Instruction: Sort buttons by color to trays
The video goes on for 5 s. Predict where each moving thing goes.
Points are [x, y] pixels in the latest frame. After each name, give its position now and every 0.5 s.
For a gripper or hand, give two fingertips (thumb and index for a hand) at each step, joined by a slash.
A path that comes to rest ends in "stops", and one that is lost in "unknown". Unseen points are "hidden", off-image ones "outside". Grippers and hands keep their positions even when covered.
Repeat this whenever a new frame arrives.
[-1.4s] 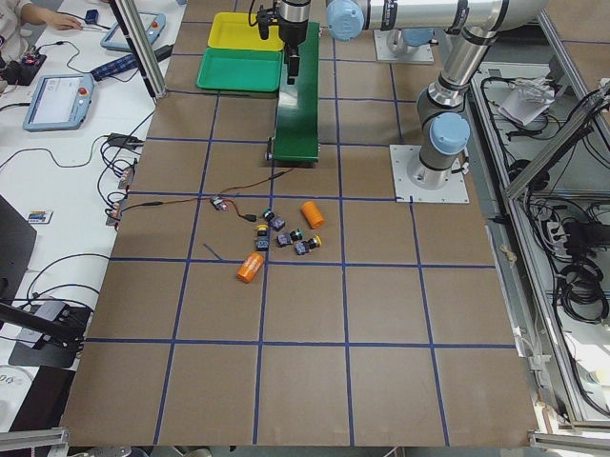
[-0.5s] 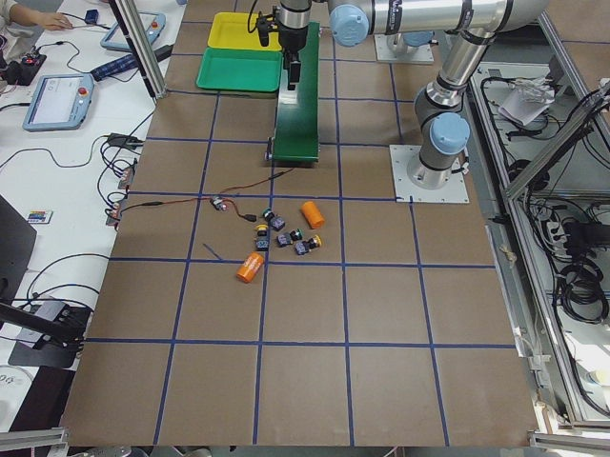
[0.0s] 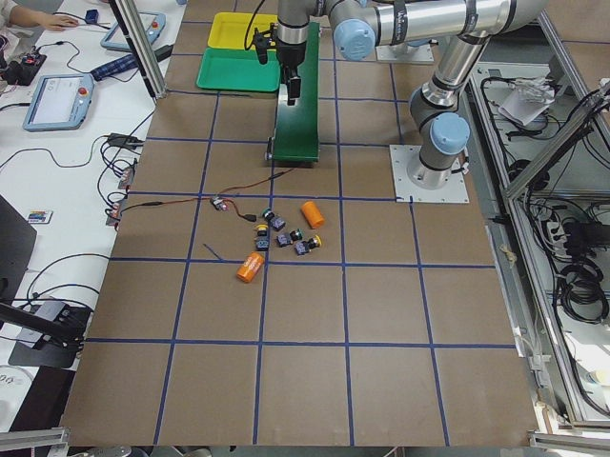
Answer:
orange cylinder: [312, 214] [312, 214] [312, 214] [312, 214] [312, 215] [313, 215] [307, 209] [301, 202] [295, 170] [295, 140] [298, 132]
person's hand: [70, 26]/[80, 26] outside outside outside outside [82, 17]/[91, 11] [81, 17]/[90, 12] [79, 17]/[88, 13] outside outside outside
robot's left gripper: [291, 104]/[284, 84] [290, 133]/[281, 112] [296, 181]/[288, 159] [309, 212]/[316, 191] [310, 219]/[326, 201] [303, 224]/[322, 208] [305, 222]/[317, 214] [295, 211]/[308, 206] [282, 172]/[296, 170] [289, 140]/[302, 140] [292, 134]/[309, 135]

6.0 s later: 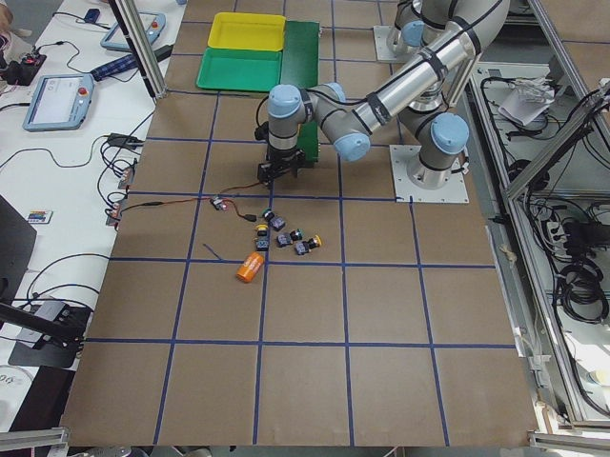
green push button: [274, 220] [274, 220] [274, 220] [275, 215] [276, 208] [286, 178] [296, 146] [302, 126] [302, 126] [302, 124] [302, 121]
robot's left gripper: [271, 184]/[295, 174] [263, 205]/[284, 193] [266, 221]/[285, 208] [270, 225]/[285, 216] [272, 216]/[281, 211] [269, 174]/[279, 171] [289, 141]/[300, 141] [298, 133]/[309, 134] [289, 131]/[310, 133] [277, 158]/[300, 156] [260, 191]/[284, 186]

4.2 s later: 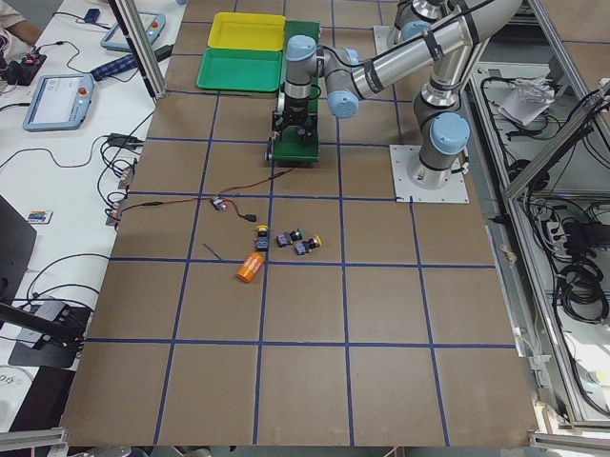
green push button: [302, 126] [302, 123] [302, 119] [302, 117] [303, 115] [303, 112] hidden hidden hidden hidden hidden
yellow push button: [261, 237] [261, 237] [261, 237] [262, 232] [263, 224] [264, 215] [269, 191] [279, 152] hidden hidden hidden
robot's left gripper: [283, 138]/[306, 139] [270, 176]/[294, 172] [250, 206]/[274, 201] [245, 234]/[267, 228] [255, 240]/[269, 235] [259, 227]/[268, 225] [263, 187]/[272, 185] [277, 144]/[287, 144] [293, 130]/[303, 131] [291, 125]/[313, 125] [284, 158]/[307, 149]

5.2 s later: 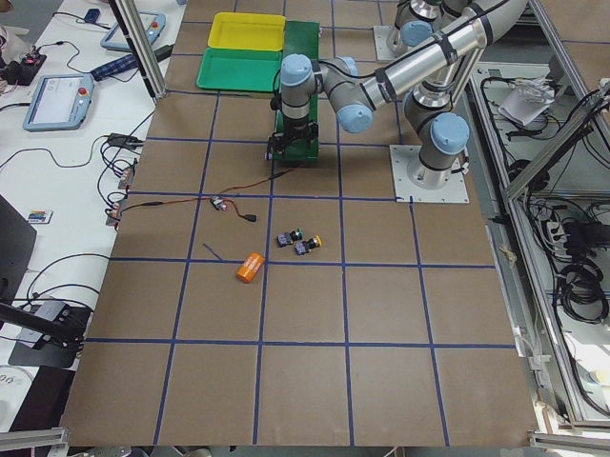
orange cylinder with white print: [250, 267] [250, 267] [250, 266] [252, 264] [253, 263] [257, 247] [264, 204] [277, 172] [293, 143] [305, 120] [303, 115]
robot's left gripper: [283, 177]/[305, 165] [267, 215]/[290, 203] [238, 237]/[268, 236] [235, 255]/[262, 262] [245, 266]/[267, 271] [251, 248]/[265, 250] [262, 190]/[276, 191] [285, 142]/[298, 142] [299, 119]/[312, 118] [288, 128]/[312, 125] [281, 176]/[304, 164]
robot's right gripper: outside outside outside outside outside [308, 7]/outside [308, 19]/[324, 10] [305, 36]/[323, 28] [296, 51]/[315, 45] [290, 59]/[310, 55] [288, 65]/[308, 62]

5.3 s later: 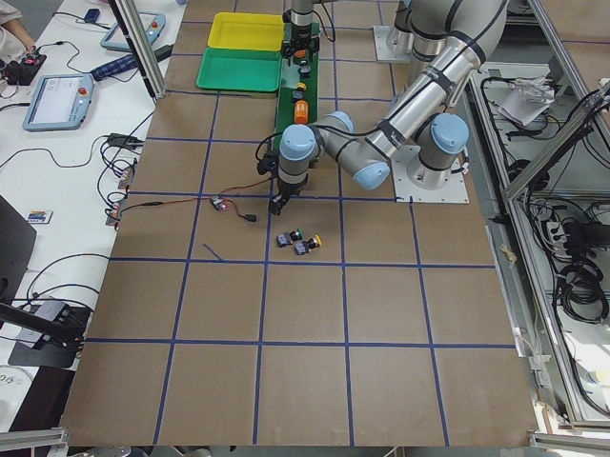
orange cylinder: [300, 48] hidden hidden hidden hidden hidden [301, 32] [301, 30] [301, 27] hidden hidden
green push button: [304, 70] [304, 66] [303, 63] [303, 60] [290, 57] [278, 54] [267, 53] [265, 61] [264, 67] stops
yellow push button: [298, 91] [299, 89] [299, 86] [299, 83] [300, 80] [300, 77] [300, 75] [300, 73] hidden hidden hidden
orange cylinder with white print: [301, 112] [301, 109] [300, 106] [299, 103] [299, 100] [299, 97] [298, 94] hidden hidden hidden hidden
green push button: [289, 237] [288, 236] [288, 235] [288, 233] [286, 218] [285, 202] [284, 183] [286, 155] [293, 123] [295, 116] [297, 115]
robot's left gripper: [278, 208]/[296, 191] [289, 243]/[294, 219] [289, 243]/[289, 220] [287, 238]/[287, 217] [289, 237]/[289, 225] [285, 228]/[288, 219] [279, 187]/[287, 180] [277, 135]/[287, 133] [289, 116]/[299, 117] [292, 117]/[304, 120] [276, 112]/[299, 115]
robot's right gripper: [290, 66]/[310, 62] [293, 69]/[313, 64] [297, 68]/[315, 62] [301, 65]/[310, 61] [280, 47]/[288, 43] [270, 51]/[276, 46] [265, 61]/[269, 54] [263, 60]/[270, 49] [275, 45]/[286, 32] [290, 36]/[307, 27] [287, 42]/[307, 37]

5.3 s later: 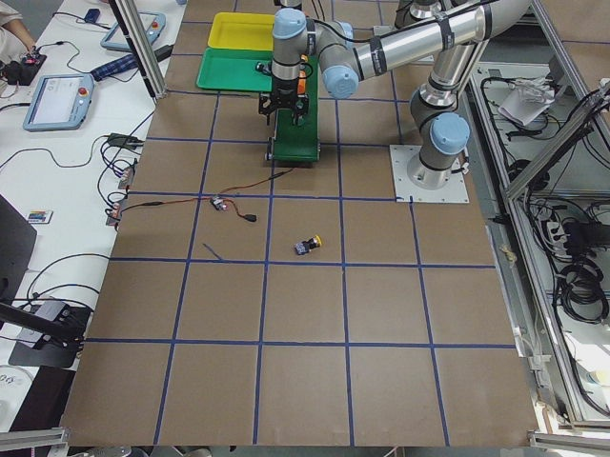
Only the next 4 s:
yellow push button: hidden hidden [300, 55] [299, 50] [297, 40] [287, 30] [272, 20] [267, 23] [266, 32]
orange cylinder with white print: [299, 83] [299, 79] [299, 75] [299, 72] [299, 70] [300, 67] [300, 65] hidden hidden
green push button: [297, 114] [298, 111] [298, 108] [298, 105] [298, 102] hidden hidden hidden hidden
yellow push button: [307, 245] [307, 245] [307, 245] [306, 244] [305, 243] [299, 216] [290, 172] [292, 144] [300, 124]
robot's left gripper: [270, 131]/[295, 131] [285, 203]/[305, 189] [306, 245]/[313, 221] [311, 255]/[313, 231] [309, 253]/[310, 241] [300, 237]/[304, 228] [284, 183]/[292, 178] [284, 143]/[294, 141] [292, 117]/[302, 118]
robot's right gripper: [284, 52]/[304, 47] [289, 59]/[309, 54] [292, 62]/[312, 56] [297, 63]/[312, 58] [297, 57]/[306, 54] [287, 32]/[296, 29] [270, 23]/[276, 19] [263, 26]/[268, 21] [262, 22]/[271, 14]

